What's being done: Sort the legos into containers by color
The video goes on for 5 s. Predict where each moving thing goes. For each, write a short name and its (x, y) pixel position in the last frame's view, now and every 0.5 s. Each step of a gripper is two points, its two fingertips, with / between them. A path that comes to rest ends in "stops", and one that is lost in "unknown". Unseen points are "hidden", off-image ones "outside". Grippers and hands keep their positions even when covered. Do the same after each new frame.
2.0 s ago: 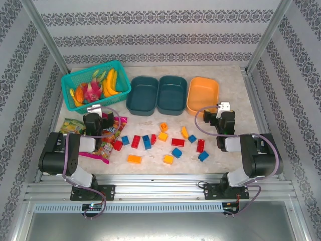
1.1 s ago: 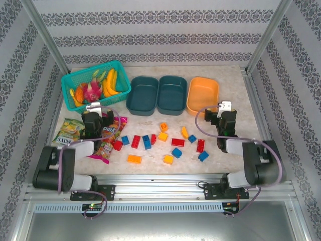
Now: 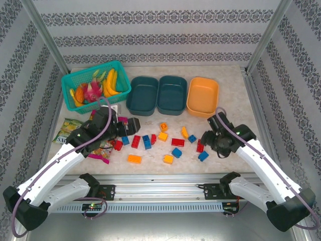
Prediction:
blue stepped lego brick: (203, 156) (203, 156) (203, 157) (203, 150) (202, 131) (201, 112) (200, 101) stops
robot's left gripper: (121, 126)/(138, 123) (135, 138)/(152, 139) (137, 138)/(153, 140) (138, 138)/(154, 140) (148, 113)/(165, 112) (150, 103)/(167, 98) (145, 106)/(162, 100) (117, 134)/(132, 125) (110, 152)/(121, 141) (114, 149)/(120, 137) (115, 150)/(120, 139)
robot's right gripper: (205, 142)/(218, 149) (200, 155)/(210, 161) (199, 155)/(207, 160) (202, 156)/(208, 158) (204, 108)/(209, 111) (199, 100)/(204, 102) (196, 95)/(205, 100) (179, 100)/(190, 102) (174, 128)/(184, 127) (166, 133)/(176, 132) (158, 132)/(172, 130)

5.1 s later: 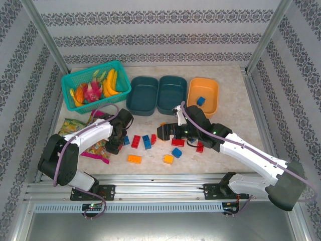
red square lego brick: (118, 145) hidden hidden hidden (143, 100) (142, 101) (142, 101) (142, 101) (142, 101) hidden (142, 101)
yellow curved lego piece: hidden hidden (185, 132) (185, 132) (185, 132) (185, 132) (185, 132) (185, 131) (182, 125) (171, 99) (173, 99)
robot's left gripper: (115, 150)/(120, 139) (117, 149)/(121, 140) (119, 140)/(123, 134) (135, 102)/(141, 98) (138, 101)/(146, 97) (137, 95)/(151, 88) (136, 125)/(152, 122) (132, 135)/(147, 131) (132, 127)/(147, 123) (136, 111)/(151, 105) (131, 115)/(145, 108)
robot's right gripper: (158, 132)/(172, 130) (158, 131)/(173, 130) (160, 129)/(173, 128) (166, 107)/(180, 110) (175, 99)/(188, 105) (182, 114)/(196, 117) (179, 127)/(190, 126) (181, 134)/(188, 133) (178, 124)/(182, 123) (169, 95)/(172, 96) (167, 95)/(175, 96)

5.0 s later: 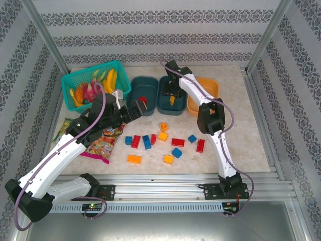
long red lego brick: (136, 142) hidden hidden (136, 142) (136, 142) hidden hidden hidden hidden (139, 123) (141, 117)
robot's left gripper: (131, 115)/(145, 108) (127, 124)/(142, 117) (124, 149)/(138, 148) (126, 150)/(137, 151) (127, 149)/(136, 151) (130, 142)/(142, 144) (130, 144)/(141, 144) (131, 145)/(139, 145) (132, 143)/(139, 143) (137, 127)/(143, 126) (145, 103)/(150, 102)
robot's right gripper: (167, 95)/(175, 96) (168, 76)/(178, 78) (164, 143)/(172, 141) (161, 142)/(169, 140) (161, 140)/(169, 138) (162, 139)/(170, 137) (162, 139)/(170, 138) (162, 139)/(170, 138) (162, 138)/(171, 137) (163, 127)/(171, 126) (169, 106)/(178, 108)

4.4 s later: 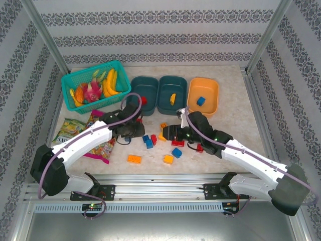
long red lego brick: (138, 124) (141, 118) (143, 112) (145, 105) (145, 105) (145, 105) (145, 105) (145, 105) (145, 105) hidden (145, 105)
small blue lego brick: hidden hidden hidden (192, 139) hidden hidden hidden hidden hidden (202, 109) (202, 111)
robot's left gripper: (135, 133)/(142, 132) (143, 104)/(148, 102) (145, 108)/(152, 106) (141, 102)/(152, 99) (137, 128)/(150, 127) (141, 133)/(154, 132) (142, 131)/(155, 131) (143, 130)/(156, 130) (152, 120)/(165, 118) (157, 112)/(171, 109) (150, 115)/(164, 112)
robot's right gripper: (163, 131)/(171, 130) (168, 106)/(177, 108) (169, 108)/(178, 111) (168, 112)/(178, 114) (183, 126)/(192, 129) (188, 135)/(194, 141) (189, 137)/(194, 142) (190, 133)/(194, 136) (202, 104)/(206, 107) (198, 107)/(205, 110) (197, 91)/(207, 96)

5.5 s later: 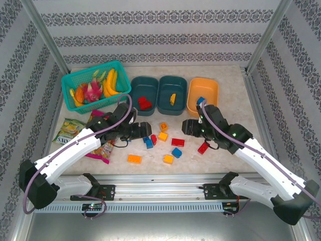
long orange lego brick: (134, 159) (134, 159) (134, 159) (134, 159) (149, 121) (158, 111) (166, 106) (168, 106) stops
blue square lego brick: (177, 153) (177, 153) (177, 153) (177, 153) (177, 153) (177, 153) (177, 153) (177, 153) (177, 153) (176, 153) (180, 146)
robot's left gripper: (135, 134)/(149, 132) (119, 164)/(130, 152) (128, 165)/(133, 152) (131, 162)/(133, 157) (143, 122)/(147, 117) (165, 95)/(170, 94) (162, 102)/(170, 101) (160, 92)/(173, 90) (137, 124)/(152, 124) (131, 139)/(145, 139) (133, 137)/(147, 137)
robot's right gripper: (185, 125)/(196, 126) (164, 146)/(174, 142) (158, 148)/(166, 143) (160, 145)/(169, 140) (178, 112)/(190, 112) (188, 96)/(199, 99) (189, 102)/(200, 105) (188, 110)/(199, 113) (177, 141)/(190, 148) (173, 148)/(183, 156) (176, 145)/(182, 150)

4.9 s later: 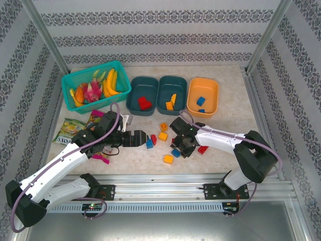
blue square lego brick: (176, 153) (189, 128) (200, 108) hidden hidden hidden hidden (194, 108) stops
robot's left gripper: (131, 138)/(146, 139) (146, 121)/(160, 120) (157, 110)/(171, 109) (156, 109)/(171, 107) (144, 118)/(159, 116) (146, 139)/(154, 136) (141, 135)/(150, 132) (149, 132)/(157, 130) (152, 134)/(158, 132) (148, 137)/(155, 135) (152, 136)/(158, 134)
robot's right gripper: (175, 149)/(180, 154) (192, 112)/(198, 116) (196, 107)/(202, 109) (191, 104)/(204, 109) (186, 106)/(198, 109) (183, 140)/(194, 140) (177, 135)/(188, 135) stops

